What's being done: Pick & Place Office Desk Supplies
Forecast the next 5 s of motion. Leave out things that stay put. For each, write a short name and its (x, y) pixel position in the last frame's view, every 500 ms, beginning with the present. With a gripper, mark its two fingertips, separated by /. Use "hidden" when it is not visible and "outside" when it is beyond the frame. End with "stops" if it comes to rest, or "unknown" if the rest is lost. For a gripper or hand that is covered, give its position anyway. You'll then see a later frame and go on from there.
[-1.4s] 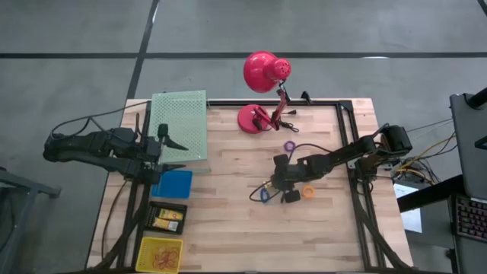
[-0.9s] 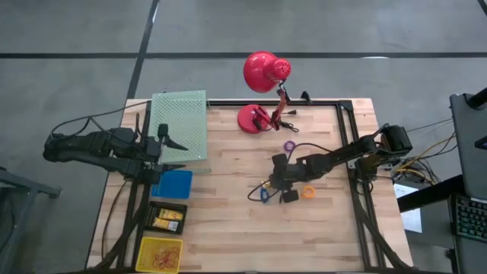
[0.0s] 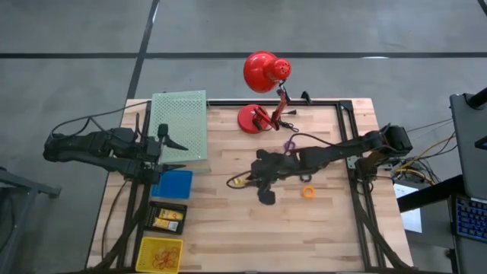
yellow glue tube: (244, 182) (241, 185) (238, 189) (235, 193) (220, 200) (205, 207) (204, 209) (205, 212) stops
robot's right gripper: (246, 185)/(246, 182) (235, 198)/(234, 194) (236, 194)/(236, 191) (236, 194)/(236, 191) (218, 201)/(218, 197) (204, 206)/(205, 203) (204, 212)/(204, 209) (206, 215)/(206, 212) (206, 217)/(206, 210) (204, 216)/(204, 208) (203, 213)/(203, 204)

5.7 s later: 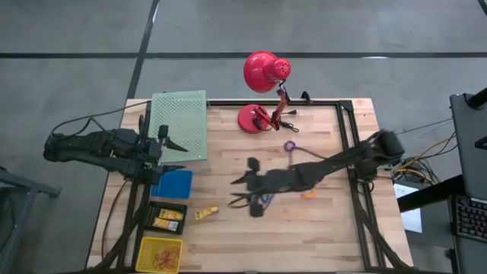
robot's left gripper: (189, 151)/(186, 167) (189, 151)/(186, 167) (189, 151)/(186, 167) (196, 159)/(196, 172) (205, 179)/(204, 192) (206, 197)/(206, 210) (206, 200)/(208, 212) (205, 206)/(206, 219) (205, 206)/(206, 216) (207, 208)/(207, 215) (209, 208)/(209, 214)
robot's right gripper: (231, 194)/(231, 185) (262, 178)/(262, 171) (267, 177)/(268, 170) stops

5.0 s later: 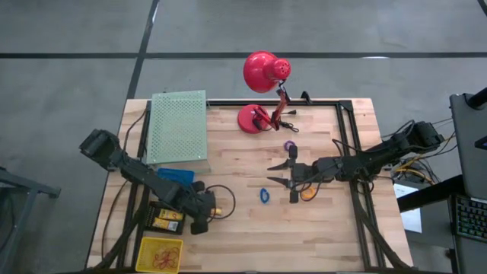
yellow glue tube: (209, 212) (195, 211) (176, 214) (170, 217) stops
robot's left gripper: (209, 208)/(209, 214) (190, 206)/(192, 213) (170, 211)/(174, 216) (165, 219)/(169, 223) (165, 217)/(171, 224) (168, 214)/(174, 223) (190, 197)/(194, 208) (217, 185)/(218, 198) (232, 163)/(232, 176) (208, 154)/(207, 168) (201, 153)/(200, 167)

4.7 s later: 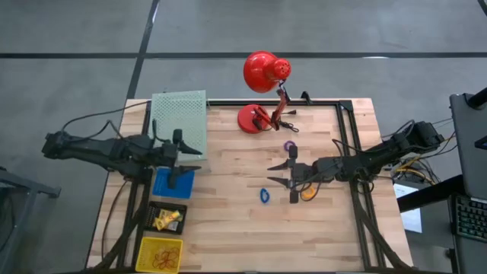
robot's right gripper: (267, 177)/(267, 170) (268, 176)/(268, 171) (288, 162)/(291, 158) (308, 165)/(311, 161) (309, 166)/(310, 163) (309, 166)/(310, 163) (308, 166)/(310, 163) (308, 166)/(310, 163) (308, 166)/(310, 163) (312, 165)/(314, 162) (322, 170)/(324, 163)

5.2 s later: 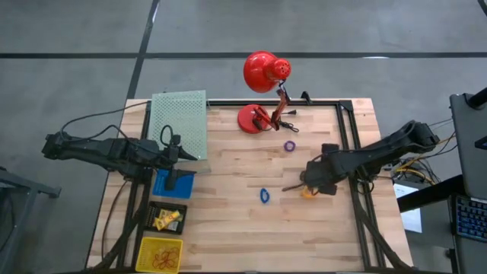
robot's right gripper: (323, 172)/(324, 164) (320, 175)/(320, 166) (317, 174)/(318, 162) (318, 167)/(319, 156) (316, 168)/(317, 157) (312, 171)/(313, 159) (314, 174)/(317, 161) (317, 170)/(318, 157) (316, 169)/(318, 157) (317, 168)/(319, 158) (318, 166)/(319, 159)

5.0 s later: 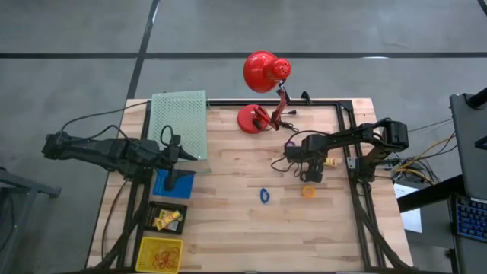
yellow-labelled glue bottle: (325, 161) (324, 161) (323, 160) hidden hidden (241, 188) (213, 199) (194, 209) (184, 215) (178, 217) (177, 217)
robot's right gripper: (318, 166)/(319, 159) (318, 165)/(319, 160) (316, 163)/(317, 159) (298, 167)/(300, 162) (264, 181)/(264, 176) (240, 190)/(240, 183) (213, 204)/(213, 197) (194, 212)/(194, 206) (183, 218)/(183, 212) (178, 221)/(178, 215) (178, 219)/(178, 214)

